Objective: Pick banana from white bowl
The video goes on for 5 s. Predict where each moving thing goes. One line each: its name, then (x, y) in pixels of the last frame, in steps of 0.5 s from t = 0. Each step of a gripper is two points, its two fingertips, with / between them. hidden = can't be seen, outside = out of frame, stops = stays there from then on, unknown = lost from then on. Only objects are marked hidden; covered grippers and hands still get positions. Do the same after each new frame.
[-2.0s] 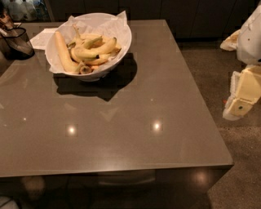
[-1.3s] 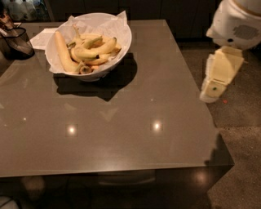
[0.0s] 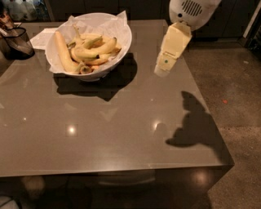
robot gripper: (160, 75)/(173, 20) (147, 71)/(161, 19) (131, 66)/(147, 17) (114, 61)/(133, 16) (97, 55)/(118, 14) (97, 46)/(121, 15) (93, 44)/(121, 18) (85, 49)/(115, 27) (79, 51)/(105, 36) (74, 53)/(100, 39) (69, 56)/(96, 43)

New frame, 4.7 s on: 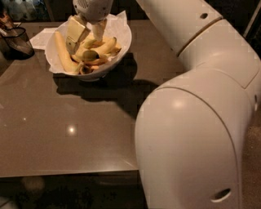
yellow banana: (86, 50) (86, 50) (86, 50) (86, 50) (86, 50) (86, 50) (86, 52) (88, 53) (89, 52) (87, 45) (82, 39)
robot gripper: (72, 53)/(98, 40) (68, 57)/(95, 44) (64, 60)/(92, 48) (66, 62)/(94, 50) (66, 62)/(94, 50) (71, 61)/(93, 50) (76, 59)/(91, 50) (79, 58)/(90, 51) (80, 58)/(90, 50) (77, 51)/(87, 42) (74, 47)/(84, 38)

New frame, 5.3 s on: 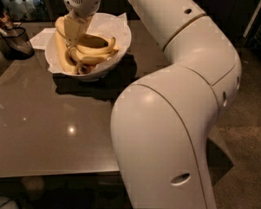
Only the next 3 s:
yellow banana: (79, 36) (69, 31) (60, 27) (56, 32) (53, 42) (52, 45) (44, 53)
robot gripper: (72, 45)/(82, 36) (65, 41)/(75, 32) (57, 37)/(66, 29) (53, 42)/(63, 32) (50, 54)/(60, 42) (47, 57)/(58, 45) (38, 65)/(51, 51)

